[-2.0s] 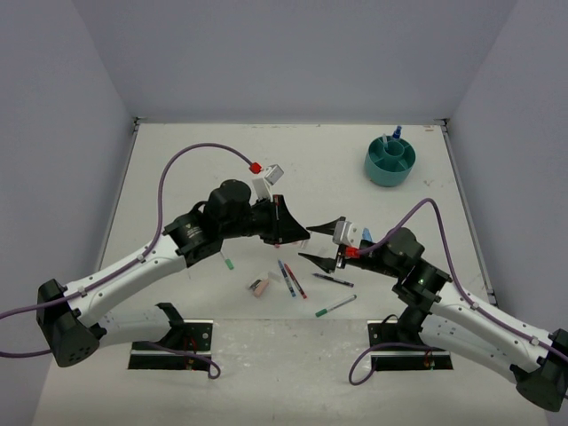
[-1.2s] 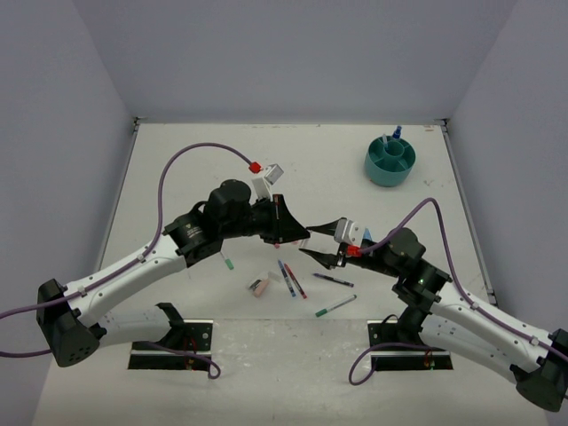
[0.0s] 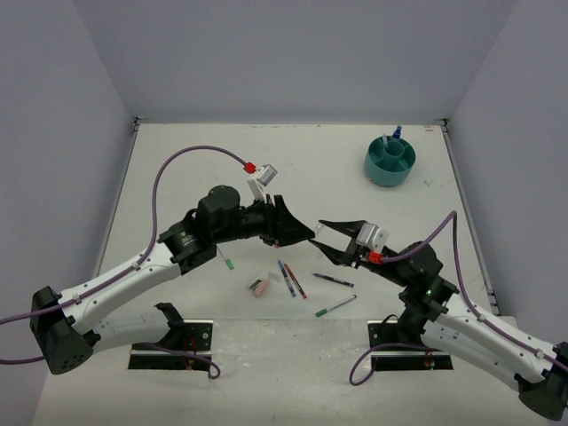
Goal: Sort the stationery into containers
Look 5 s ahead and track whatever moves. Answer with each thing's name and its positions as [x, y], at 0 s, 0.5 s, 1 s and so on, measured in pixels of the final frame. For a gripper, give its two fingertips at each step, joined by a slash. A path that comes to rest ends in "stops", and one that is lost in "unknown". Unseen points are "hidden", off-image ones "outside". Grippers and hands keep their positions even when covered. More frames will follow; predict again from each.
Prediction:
clear pen cap: [317, 231] [320, 227] [321, 225] [309, 233] [299, 246] [300, 256] [301, 264] [304, 258] [307, 253] [310, 247] [310, 239]
robot's left gripper: [304, 230]/[314, 233] [316, 229]/[319, 231] [320, 226]/[321, 227] [311, 223]/[312, 224] [298, 247]/[299, 248] [298, 264]/[298, 265] [299, 265]/[299, 267] [301, 265]/[301, 267] [301, 242]/[304, 272] [298, 229]/[299, 255] [295, 231]/[294, 247]
robot's right gripper: [309, 238]/[317, 222] [312, 232]/[321, 217] [313, 233]/[322, 217] [309, 241]/[330, 208] [309, 232]/[315, 220] [312, 268]/[313, 255] [303, 272]/[303, 264] [302, 268]/[302, 266] [308, 263]/[308, 261] [309, 252]/[309, 249] [309, 242]/[309, 239]

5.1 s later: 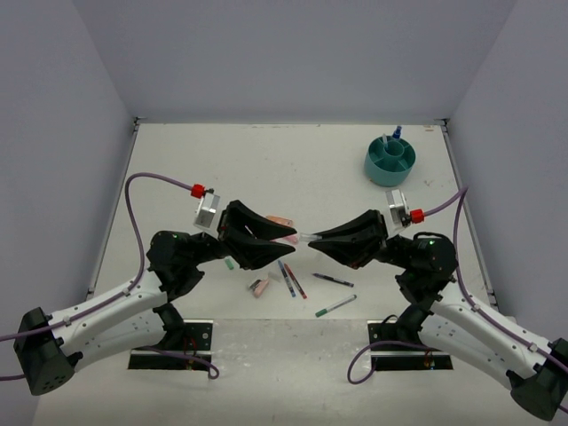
clear pen cap: [310, 237] [307, 230] [299, 220] [257, 184] hidden hidden hidden [269, 252] [280, 264] [289, 270] [290, 270]
dark purple pen: [333, 280] [333, 280] [333, 280] [333, 280] [333, 280] [333, 279] [333, 277] [322, 265] [315, 276] [312, 290] [310, 295]
robot's left gripper: [295, 231]/[293, 245] [299, 230]/[299, 236] [300, 218]/[300, 219] [247, 191]/[248, 191] [236, 221]/[238, 221] [236, 230]/[237, 230] [235, 232]/[236, 233] [258, 238]/[259, 239] [279, 271]/[279, 273] [292, 266]/[292, 268] [291, 263]/[291, 265]
robot's right gripper: [309, 240]/[309, 237] [300, 239]/[300, 236] [297, 244]/[301, 211] [298, 242]/[321, 222] [329, 272]/[338, 260] [328, 280]/[333, 271] [330, 279]/[331, 278] [319, 254]/[319, 253] [312, 277]/[312, 276] [310, 287]/[311, 286] [306, 294]/[307, 293]

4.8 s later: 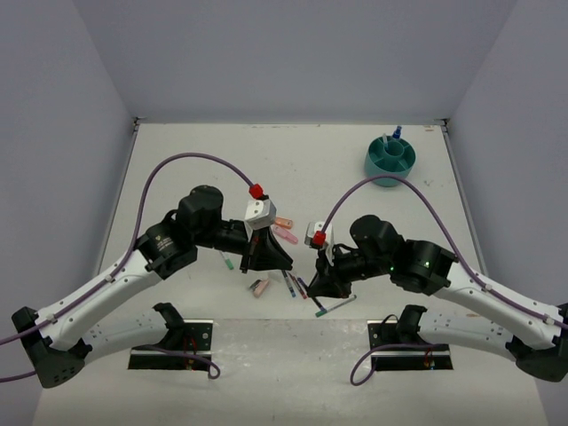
dark purple pen: [311, 294] [309, 295] [309, 294] [309, 294] [309, 294] [308, 293] [310, 291] [311, 289] [309, 288] [305, 285] [299, 274]
robot's left gripper: [292, 264]/[292, 265] [290, 267]/[290, 268] [291, 268]/[291, 269] [292, 267]/[291, 269] [292, 267]/[292, 269] [292, 265]/[292, 267] [291, 264]/[291, 265] [292, 265]/[292, 267] [293, 265]/[292, 267] [295, 264]/[294, 268] [295, 246]/[296, 263]
robot's right gripper: [307, 292]/[308, 291] [306, 293]/[306, 291] [305, 291]/[306, 289] [306, 291]/[306, 290] [306, 293]/[306, 292] [306, 292]/[306, 290] [307, 290]/[308, 288] [308, 288]/[308, 287] [306, 286]/[306, 284] [302, 283]/[303, 281] [290, 270]/[290, 269]

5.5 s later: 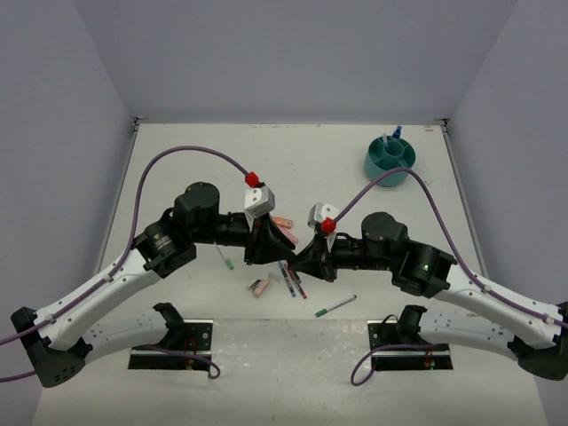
dark purple pen: [293, 264] [294, 261] [295, 259] [296, 257] [297, 255] [298, 253] [299, 251] [298, 250] [298, 245] [298, 241] [298, 232]
robot's left gripper: [295, 247]/[296, 254] [296, 248]/[296, 249] [296, 245]/[296, 247] [297, 238]/[297, 240] [290, 206]/[299, 241] [289, 201]/[294, 222] [301, 210]/[302, 218] [308, 217]/[308, 217] [306, 215]/[306, 221] [308, 219]/[308, 221] [305, 198]/[306, 200]
robot's right gripper: [288, 265]/[288, 264] [287, 260]/[287, 258] [284, 258]/[285, 254] [275, 263]/[276, 259] [274, 264]/[275, 262] [282, 261]/[282, 259] [282, 261]/[282, 259] [283, 261]/[283, 259] [281, 256]/[282, 254] [282, 254]/[282, 252] [279, 228]/[279, 226]

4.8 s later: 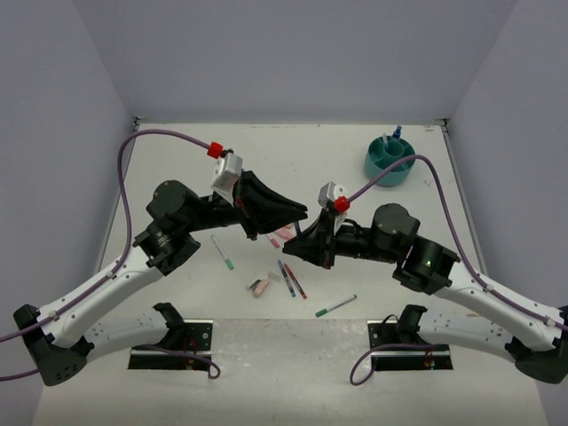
clear pen cap: hidden hidden [303, 198] [305, 204] [307, 207] [306, 203] [311, 184] [317, 175] [314, 185] [313, 189] [312, 191]
dark purple pen: [298, 235] [297, 228] [303, 219] [305, 223] [306, 226] [307, 222] [311, 206] [315, 197] [314, 207] [312, 210] [311, 211]
robot's left gripper: [309, 214]/[309, 217] [305, 194]/[306, 196] [303, 207]/[309, 232] [294, 178]/[300, 197] [314, 194]/[314, 197] [317, 194]/[317, 196] [308, 192]/[308, 192] [291, 194]/[301, 221] [307, 172]/[315, 191] [323, 187]/[323, 188] [322, 189]/[322, 190]
robot's right gripper: [283, 245]/[284, 243] [273, 220]/[274, 218] [285, 225]/[286, 224] [287, 231]/[287, 229] [287, 235]/[288, 233] [290, 231]/[291, 229] [297, 195]/[297, 194] [295, 208]/[296, 206] [295, 222]/[295, 220] [293, 225]/[295, 217] [293, 221]/[295, 210]

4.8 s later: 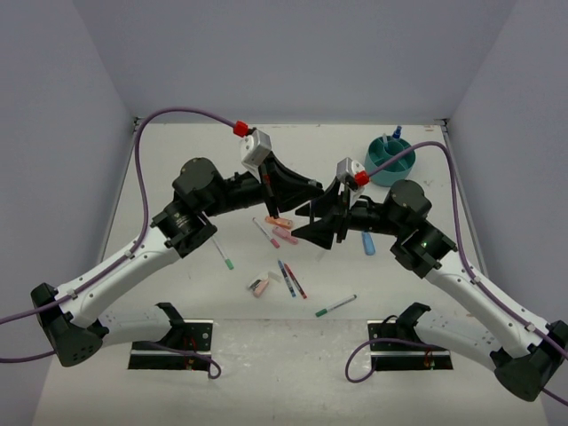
clear pen cap: [312, 189] [311, 193] [332, 171] [365, 140] hidden hidden hidden [400, 137] stops
dark purple pen: [311, 210] [311, 212] [331, 189] [362, 156] hidden hidden hidden [397, 146] stops
robot's left gripper: [322, 188]/[323, 189] [322, 194]/[322, 195] [281, 147]/[310, 164] [201, 170]/[236, 177] [223, 207]/[254, 222] [227, 210]/[257, 226] [223, 208]/[253, 223] [186, 211]/[221, 210] [187, 222]/[222, 222] [194, 223]/[228, 226] [197, 223]/[231, 226]
robot's right gripper: [292, 231]/[295, 212] [296, 211]/[297, 208] [301, 196]/[302, 195] [389, 135]/[391, 135] [400, 126]/[402, 126] [397, 128]/[401, 129] [393, 129]/[407, 130] [309, 188]/[341, 182] [300, 263]/[304, 261] [293, 271]/[297, 269] [293, 278]/[296, 276]

